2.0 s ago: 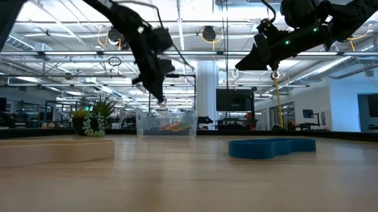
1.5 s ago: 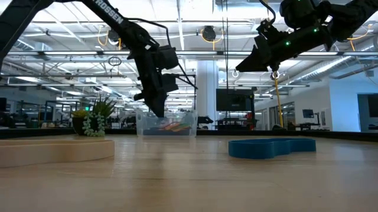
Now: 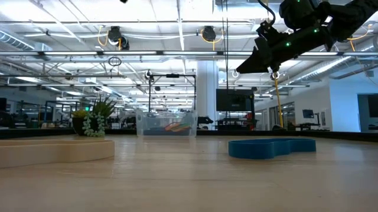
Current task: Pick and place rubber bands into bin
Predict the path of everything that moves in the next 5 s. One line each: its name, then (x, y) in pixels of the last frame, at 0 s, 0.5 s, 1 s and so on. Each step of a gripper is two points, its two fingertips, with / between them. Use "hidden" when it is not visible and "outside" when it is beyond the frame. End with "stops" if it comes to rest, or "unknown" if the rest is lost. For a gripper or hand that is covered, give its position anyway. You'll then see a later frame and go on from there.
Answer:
tan rubber band: (50, 153) (50, 153) (50, 153) (50, 153) (50, 153) (50, 153) (48, 135) (81, 71) (128, 9) (141, 48) (154, 86)
robot's left gripper: outside (105, 8)/outside (78, 39)/(65, 21) (93, 97)/(81, 89) (91, 141)/(82, 144) (89, 146)/(82, 149) (81, 143)/(81, 144) (116, 18)/(116, 18) outside outside (167, 66)/(167, 66)

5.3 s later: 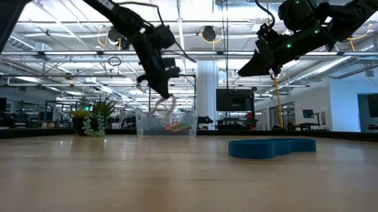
tan rubber band: (162, 110) (163, 118) (164, 126) stops
robot's left gripper: (168, 97)/(168, 97) (169, 113)/(169, 113) (171, 112)/(173, 112) (164, 62)/(166, 61) (135, 11)/(134, 9) outside (108, 10)/outside (83, 61)/(76, 50) (99, 75)/(96, 65) (118, 63)/(114, 51) (116, 62)/(112, 50)
robot's right gripper: (239, 72)/(241, 73) (239, 72)/(241, 73) (240, 73)/(242, 74) (240, 74)/(242, 75) (240, 74)/(242, 75) (240, 74)/(242, 74) (236, 65)/(237, 67) (251, 54)/(246, 56) (283, 85)/(273, 86) (290, 122)/(279, 122) (297, 141)/(286, 140)

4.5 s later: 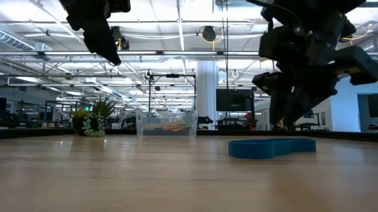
blue rubber band: (271, 148) (271, 148) (271, 148) (268, 148) (257, 137) (212, 66) (195, 30) (176, 70) (173, 95) (170, 115) (170, 116)
robot's left gripper: (118, 63)/(114, 51) (116, 62)/(112, 50) (116, 60)/(111, 47) (132, 27)/(125, 7) (115, 0)/outside (98, 7)/outside (94, 10)/outside (88, 15)/outside (86, 21)/outside stops
robot's right gripper: (290, 122)/(279, 122) (297, 141)/(286, 140) (303, 150)/(295, 148) (287, 146)/(287, 146) (265, 131)/(265, 131) (209, 39)/(209, 39) (189, 11)/(189, 11) (177, 65)/(177, 65) (179, 97)/(179, 97) (183, 104)/(183, 104) (183, 104)/(184, 104)

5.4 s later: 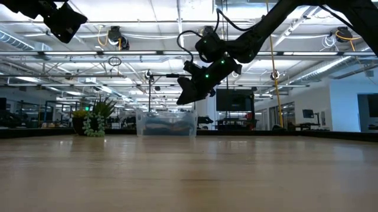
robot's left gripper: (86, 21)/outside (88, 9)/outside outside (44, 22)/outside outside outside outside outside outside outside (139, 1)/outside
robot's right gripper: (181, 103)/(185, 103) (181, 61)/(183, 63) (215, 40)/(217, 44) (221, 39)/(224, 43) (221, 40)/(224, 44) (222, 41)/(224, 44) (222, 44)/(224, 47) stops

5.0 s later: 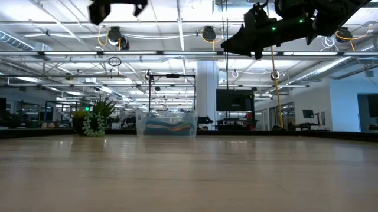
black rubber band: (139, 9) (150, 37) (160, 70) (162, 114) (164, 121) (172, 123) (175, 125) stops
robot's left gripper: (139, 1)/outside (161, 14)/(161, 13) (160, 69)/(161, 69) (164, 113)/(164, 113) (163, 115)/(166, 115) (163, 108)/(169, 106) (149, 61)/(153, 57) (124, 43)/(125, 34) (102, 44)/(102, 35) (90, 42)/(89, 31) (95, 55)/(95, 46)
robot's right gripper: (222, 45)/(225, 49) (222, 45)/(225, 49) (223, 48)/(225, 52) (223, 50)/(226, 54) (224, 54)/(227, 57) (224, 54)/(227, 57) (243, 51)/(245, 53) (261, 47)/(264, 51) (271, 49)/(273, 53) (276, 46)/(278, 50) (278, 47)/(279, 52)

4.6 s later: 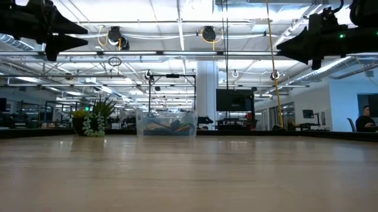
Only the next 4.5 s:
robot's left gripper: (89, 45)/(89, 34) (96, 59)/(97, 49) (98, 75)/(99, 67) stops
robot's right gripper: (277, 45)/(279, 50) (278, 47)/(280, 52) (279, 52)/(280, 57) (280, 54)/(282, 59) (287, 62)/(291, 66) stops

